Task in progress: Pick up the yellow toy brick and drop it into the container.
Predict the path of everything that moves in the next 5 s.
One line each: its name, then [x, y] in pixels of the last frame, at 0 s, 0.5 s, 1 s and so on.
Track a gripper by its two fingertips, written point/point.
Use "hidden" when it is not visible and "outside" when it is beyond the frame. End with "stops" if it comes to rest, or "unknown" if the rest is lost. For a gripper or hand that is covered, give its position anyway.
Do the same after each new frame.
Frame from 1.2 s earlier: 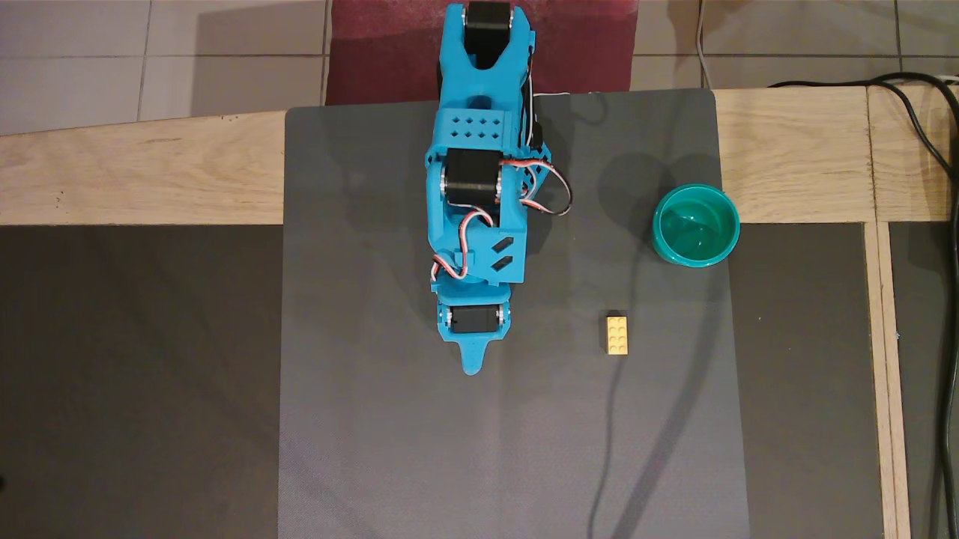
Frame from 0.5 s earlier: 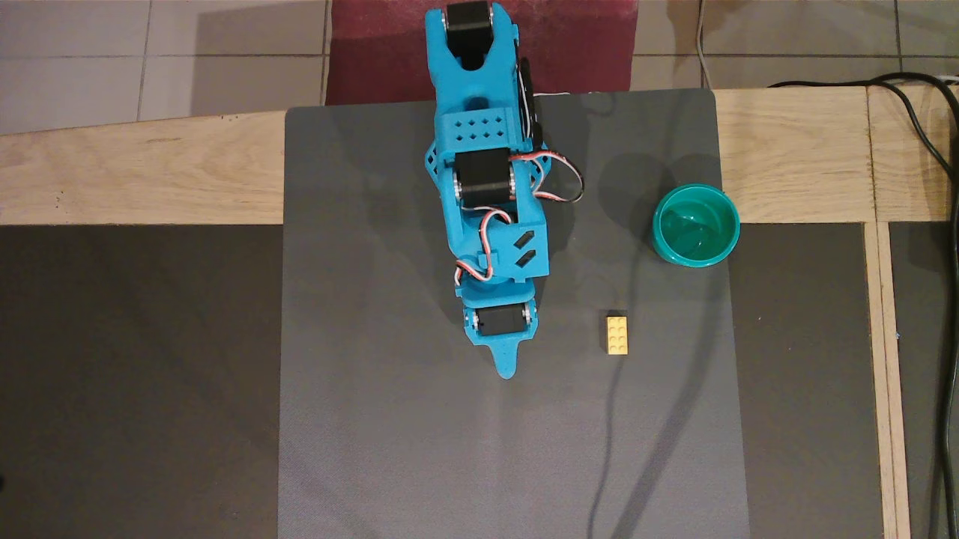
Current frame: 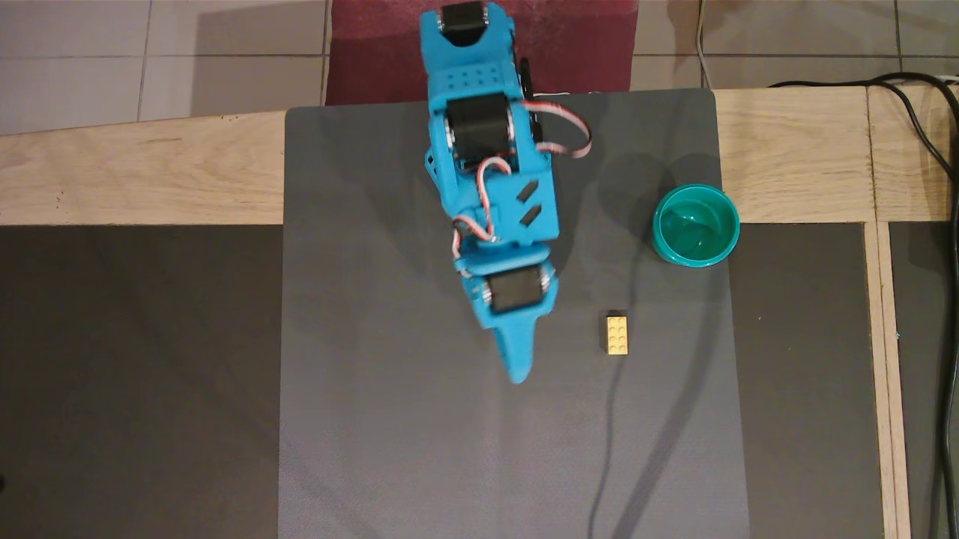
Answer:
yellow toy brick: [617, 334] [617, 334] hidden [617, 334] hidden [617, 334] hidden hidden hidden hidden [681, 265]
blue robot gripper: [518, 382]/[517, 376] [577, 379]/[571, 367] [610, 339]/[595, 327] [631, 315]/[605, 308] [632, 331]/[602, 326] [632, 331]/[601, 327] [630, 334]/[601, 330] [629, 335]/[605, 332] [626, 332]/[605, 329] [643, 315]/[622, 311] [693, 264]/[669, 263]

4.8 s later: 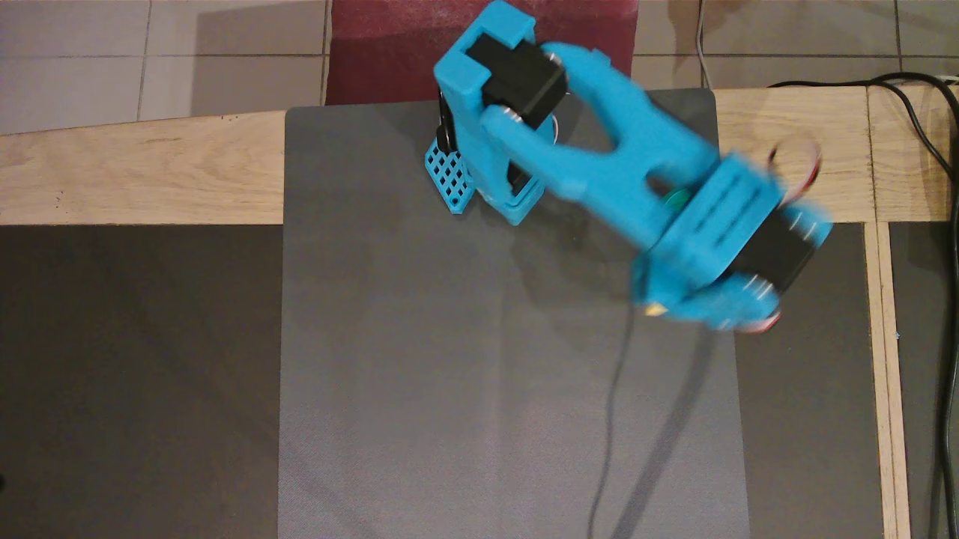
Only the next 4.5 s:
yellow toy brick: [661, 295] [710, 220] [701, 225] [688, 232] stops
blue robot gripper: [673, 296]/[650, 290] [722, 216]/[698, 222] [715, 220]/[689, 228] [724, 217]/[686, 228] [721, 238]/[686, 247] [619, 376]/[602, 367] [451, 368]/[451, 359] [466, 379]/[466, 370] [472, 359]/[472, 353] [472, 357]/[472, 351]

